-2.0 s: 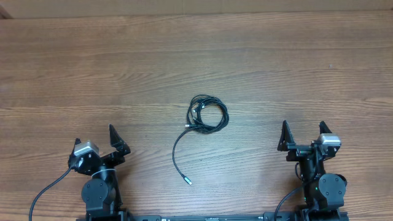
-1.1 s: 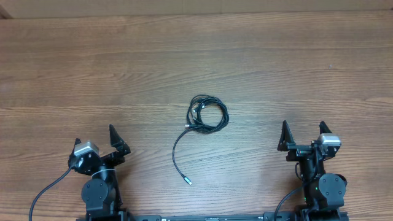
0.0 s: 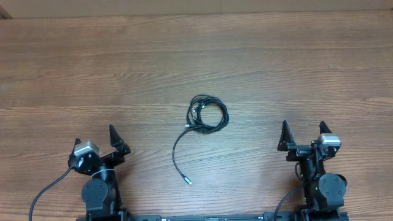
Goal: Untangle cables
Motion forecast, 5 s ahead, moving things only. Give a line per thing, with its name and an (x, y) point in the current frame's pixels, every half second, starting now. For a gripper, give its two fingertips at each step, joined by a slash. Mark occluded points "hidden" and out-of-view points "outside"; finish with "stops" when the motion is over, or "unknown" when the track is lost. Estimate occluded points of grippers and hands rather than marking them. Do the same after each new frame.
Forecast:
robot's left gripper: (80, 140)/(110, 127) (80, 140)/(110, 127) (80, 140)/(110, 127) (80, 140)/(110, 127) (80, 140)/(110, 126) (80, 140)/(110, 126) (80, 140)/(110, 126) (80, 139)/(109, 126) (86, 139)/(116, 128) (89, 136)/(124, 130) (118, 123)/(147, 114)
robot's right gripper: (287, 122)/(320, 123) (287, 122)/(320, 123) (287, 122)/(321, 123) (287, 122)/(320, 123) (287, 122)/(320, 123) (287, 122)/(320, 123) (287, 122)/(321, 123) (288, 122)/(321, 123) (284, 123)/(313, 125) (295, 128)/(329, 128) (286, 119)/(320, 123)

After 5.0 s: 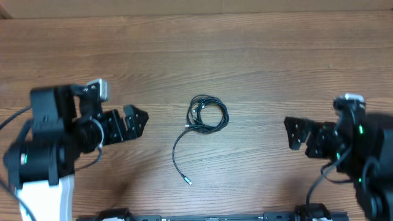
robot's left gripper: (116, 124)/(145, 115) (141, 111)/(143, 110) (175, 107)/(175, 107) (185, 104)/(192, 104) (189, 106)/(199, 106) (191, 106)/(199, 107) (194, 108)/(201, 110) (197, 110)/(205, 112) (196, 110)/(198, 111) stops
robot's right gripper: (288, 120)/(323, 124) (272, 118)/(277, 120) (257, 117)/(268, 122) (251, 118)/(260, 125) (232, 119)/(241, 125) (218, 118)/(228, 123) (221, 123)/(230, 128) (214, 128)/(224, 133) (201, 125)/(207, 128) (195, 123)/(203, 130) (204, 119)/(208, 125)

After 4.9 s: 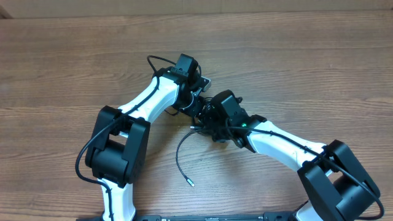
tangled black cable bundle: (208, 121) (208, 121) (208, 122) (207, 123) (206, 123) (206, 123) (200, 125) (187, 125) (186, 124) stops
robot's left gripper: (197, 111)/(199, 112) (197, 111)/(199, 112) (197, 111)/(199, 112) (197, 111)/(198, 112) (190, 111)/(199, 114) (196, 112)/(203, 116) (195, 118)/(195, 118) (176, 115)/(176, 115) (182, 115)/(183, 115) (182, 115)/(183, 115) (176, 113)/(177, 114)
robot's right gripper: (202, 117)/(207, 125) (204, 120)/(208, 126) (205, 121)/(209, 129) (198, 123)/(202, 129) (209, 108)/(220, 113) (216, 124)/(229, 122) (204, 127)/(219, 121) (185, 130)/(194, 124) (180, 130)/(189, 124) stops

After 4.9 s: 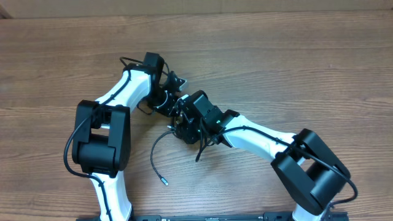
tangled black cable bundle: (183, 124) (183, 124) (183, 124) (186, 121) (192, 119) (198, 117) (198, 117) (197, 118) (195, 118) (195, 116) (196, 115)
robot's left gripper: (178, 114)/(178, 114) (176, 113)/(177, 113) (176, 113)/(177, 113) (174, 113)/(175, 114) (173, 113)/(175, 114) (176, 110)/(183, 112) (181, 108)/(188, 110) (181, 110)/(187, 111) (176, 108)/(187, 109) (164, 107)/(177, 107) (167, 107)/(180, 107)
robot's right gripper: (179, 131)/(189, 124) (181, 131)/(188, 127) (186, 126)/(188, 126) (191, 121)/(191, 121) (198, 118)/(198, 118) (203, 118)/(207, 118) (197, 120)/(202, 120) (194, 120)/(201, 119) (195, 122)/(195, 122) (192, 114)/(192, 114) (197, 113)/(202, 114)

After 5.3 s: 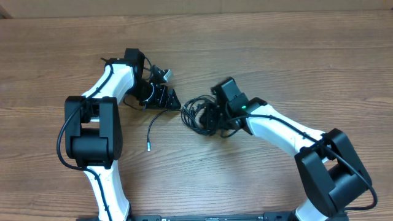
tangled black cable bundle: (197, 116) (204, 117) (211, 118) (215, 119) (212, 116) (210, 116) (202, 115) (204, 116) (202, 115) (200, 115) (198, 114)
robot's left gripper: (168, 107)/(181, 106) (194, 112)/(201, 114) (209, 123)/(212, 126) (208, 119)/(211, 121) (190, 111)/(193, 111) (189, 110)/(191, 111) (179, 108)/(181, 109) (191, 109)/(194, 109) (196, 108)/(201, 109) (192, 103)/(202, 106) (193, 103)/(202, 106)
robot's right gripper: (204, 121)/(212, 122) (231, 120)/(242, 125) (240, 127)/(247, 131) (233, 129)/(239, 133) (233, 129)/(240, 133) (232, 127)/(242, 133) (234, 125)/(246, 131) (229, 119)/(243, 123) (228, 122)/(245, 125) (222, 123)/(240, 123) (225, 121)/(243, 121)

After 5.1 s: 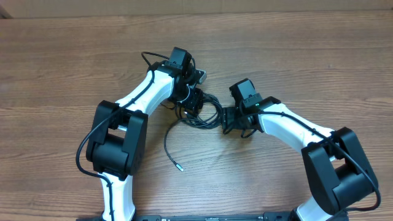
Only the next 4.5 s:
robot's left gripper: (193, 103)/(202, 106) (190, 104)/(197, 107) (188, 104)/(197, 106) (188, 103)/(197, 106) (186, 102)/(196, 106) (181, 101)/(192, 105) stops
robot's right gripper: (224, 120)/(242, 120) (216, 123)/(236, 122) (211, 128)/(230, 124) (211, 126)/(231, 122) (215, 126)/(235, 123) (227, 128)/(250, 125) (213, 117)/(236, 113) (214, 118)/(237, 115) stops

